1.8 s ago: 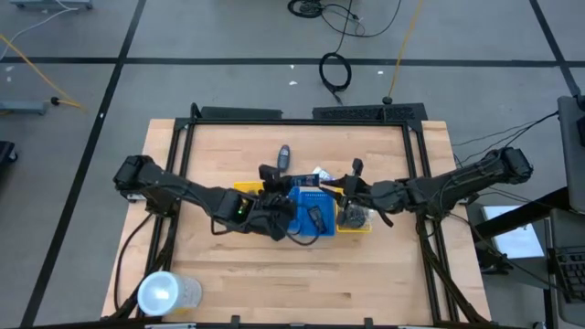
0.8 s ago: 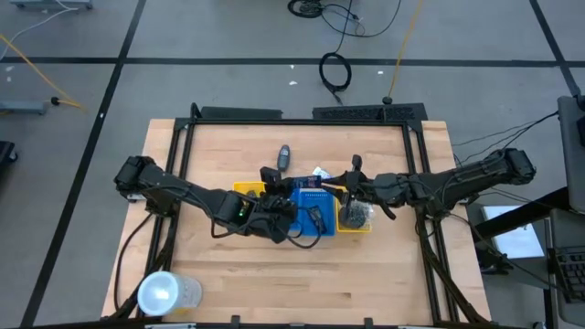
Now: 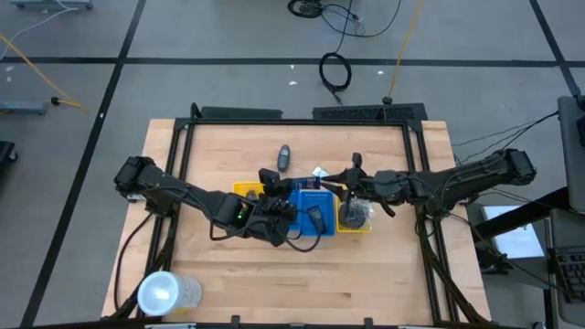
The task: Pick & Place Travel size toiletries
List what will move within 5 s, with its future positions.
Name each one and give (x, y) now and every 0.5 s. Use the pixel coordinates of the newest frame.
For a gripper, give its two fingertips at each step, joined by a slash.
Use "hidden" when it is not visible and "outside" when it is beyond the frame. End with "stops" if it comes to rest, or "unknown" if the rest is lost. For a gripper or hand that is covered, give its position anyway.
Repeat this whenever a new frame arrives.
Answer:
dark navy tube: (305, 183) (306, 184) (307, 186) (313, 191) (319, 210) stops
robot's left gripper: (292, 181)/(293, 186) (296, 181)/(296, 186) (296, 181)/(297, 190) (292, 173)/(296, 192) (293, 167)/(298, 186) (296, 169)/(301, 189) stops
robot's right gripper: (320, 182)/(321, 178) (316, 185)/(316, 182) (316, 185)/(316, 185) (326, 190)/(326, 190) (332, 208)/(332, 208) (330, 211)/(330, 211) (328, 213)/(328, 210) (326, 195)/(327, 191) (335, 180)/(337, 177) stops

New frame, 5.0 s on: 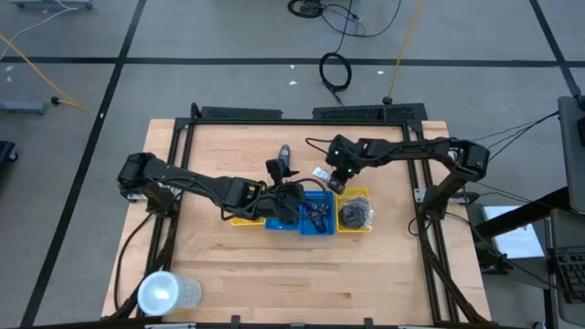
white toothpaste tube: (324, 175) (324, 175) (324, 175) (323, 175) (323, 175) (321, 163) (324, 160) (324, 164) stops
robot's left gripper: (300, 171)/(305, 190) (300, 171)/(305, 191) (300, 171)/(305, 191) (300, 171)/(305, 191) (300, 171)/(305, 191) (300, 171)/(305, 191) (300, 165)/(306, 185) (308, 159)/(316, 178) (312, 154)/(320, 172) (318, 159)/(323, 177) (319, 162)/(321, 167)
robot's right gripper: (331, 179)/(333, 176) (333, 180)/(335, 176) (332, 183)/(335, 179) (333, 183)/(335, 179) (333, 182)/(334, 180) (333, 171)/(333, 169) (336, 168)/(337, 166) stops

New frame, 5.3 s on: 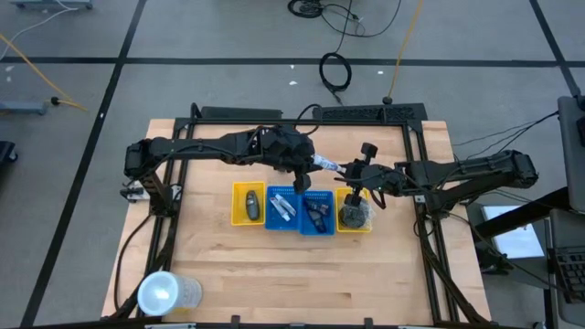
white toothpaste tube: (328, 164) (328, 165) (312, 175) (288, 194) (284, 209) (282, 212) (282, 215) stops
robot's left gripper: (321, 167)/(321, 168) (321, 168)/(321, 168) (308, 175)/(308, 175) (282, 193)/(282, 193) (279, 203)/(279, 203) (273, 202)/(273, 203) (276, 191)/(278, 198) (278, 165)/(283, 171) (279, 158)/(287, 166) (279, 150)/(293, 159) (278, 155)/(291, 163)

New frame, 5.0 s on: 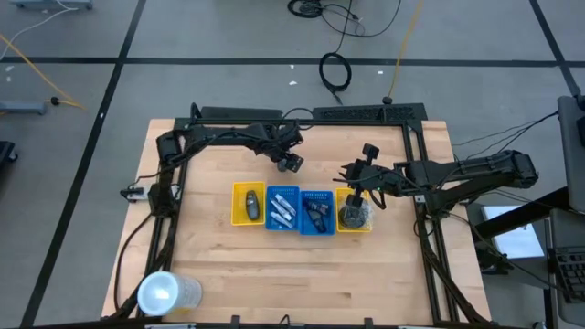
small gray bottle: (283, 158) (283, 158) (283, 158) (280, 158) (275, 160) (267, 165) (256, 175) hidden hidden hidden hidden
robot's left gripper: (278, 155)/(291, 163) (277, 159)/(290, 166) (277, 159)/(290, 167) (277, 162)/(286, 167) (271, 162)/(280, 168) (263, 165)/(271, 171) (250, 176)/(258, 184) (246, 195)/(255, 202) (235, 202)/(244, 209) (236, 195)/(248, 204) (235, 195)/(247, 205)

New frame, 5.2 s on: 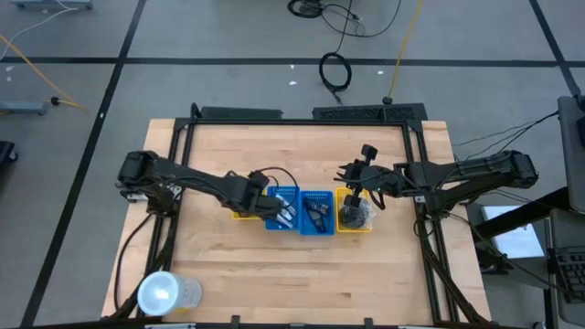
robot's left gripper: (243, 187)/(255, 198) (265, 188)/(269, 201) (247, 181)/(249, 191) (230, 176)/(233, 184) (224, 177)/(226, 185) (222, 170)/(225, 177) stops
robot's right gripper: (338, 172)/(340, 167) (336, 178)/(337, 173) (342, 176)/(343, 172) (365, 172)/(367, 167) (375, 174)/(376, 170) (366, 186)/(367, 182) stops

